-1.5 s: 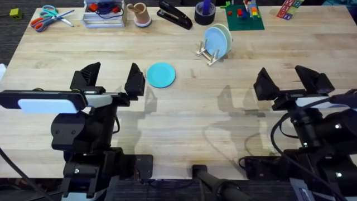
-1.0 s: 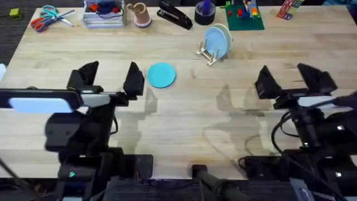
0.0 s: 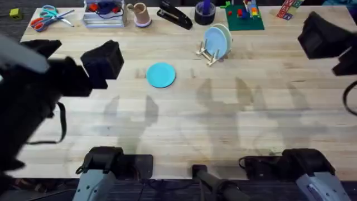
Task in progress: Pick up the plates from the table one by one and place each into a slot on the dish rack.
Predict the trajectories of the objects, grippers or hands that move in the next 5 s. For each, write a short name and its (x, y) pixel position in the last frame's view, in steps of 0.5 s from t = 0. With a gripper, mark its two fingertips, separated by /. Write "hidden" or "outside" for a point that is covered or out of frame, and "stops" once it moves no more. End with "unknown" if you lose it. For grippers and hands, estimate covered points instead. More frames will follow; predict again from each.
robot's left gripper: (59, 40)/(106, 40) (79, 43)/(119, 42) (89, 47)/(125, 47) (116, 47)/(116, 47) (146, 46)/(146, 46) (147, 49)/(147, 49) (148, 55)/(148, 55) (149, 62)/(149, 62) (152, 68)/(152, 68) stops
robot's right gripper: (315, 15)/outside (291, 30)/(333, 28) (283, 39)/(322, 37) (283, 39)/(322, 36) (283, 39)/(322, 36) (283, 39)/(322, 36) (283, 38)/(322, 36) (283, 39)/(322, 36) (283, 38)/(322, 36) (279, 41)/(315, 39) (279, 41)/(315, 39)

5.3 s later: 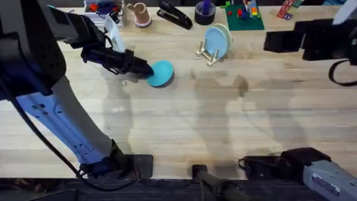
teal plate: (160, 73) (160, 73) (160, 73) (160, 73) (160, 73) (160, 73) (159, 73) (158, 72) (176, 58) (194, 45) (221, 35)
robot's left gripper: (152, 71)/(152, 71) (152, 71)/(152, 71) (152, 71)/(152, 71) (152, 71)/(152, 71) (152, 71)/(152, 71) (152, 71)/(152, 71) (152, 71)/(152, 71) (151, 71)/(151, 71) (149, 70)/(149, 70) (140, 62)/(140, 62) (147, 55)/(147, 55)
robot's right gripper: (270, 41)/(307, 40) (238, 36)/(269, 42) (203, 43)/(230, 55) (184, 51)/(208, 64) (167, 61)/(188, 71) (158, 67)/(179, 77) (159, 71)/(170, 77) (165, 73)/(165, 73) (165, 67)/(165, 67) (183, 43)/(183, 43) (233, 41)/(233, 41)

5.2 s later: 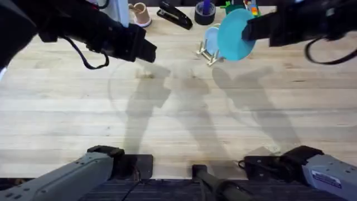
teal plate: (237, 35) (248, 31) (249, 30) (247, 12) (237, 11) (228, 22) (223, 26) (219, 33) (215, 39) (214, 42) (214, 45)
robot's left gripper: (152, 56)/(152, 56) (154, 58)/(160, 59) (143, 55)/(172, 62) stops
robot's right gripper: (247, 35)/(247, 35) (259, 30)/(259, 30) (260, 29)/(260, 29) (258, 10)/(258, 10) (245, 5)/(245, 5) (232, 22)/(232, 22) (228, 23)/(228, 23) (224, 30)/(224, 30) (218, 34)/(218, 34) (217, 38)/(217, 38) (215, 39)/(218, 36)

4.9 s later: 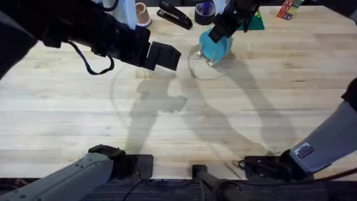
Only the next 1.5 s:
robot's right gripper: (216, 38)/(217, 37) (213, 40)/(218, 35) (223, 26)/(233, 16) (241, 27)/outside

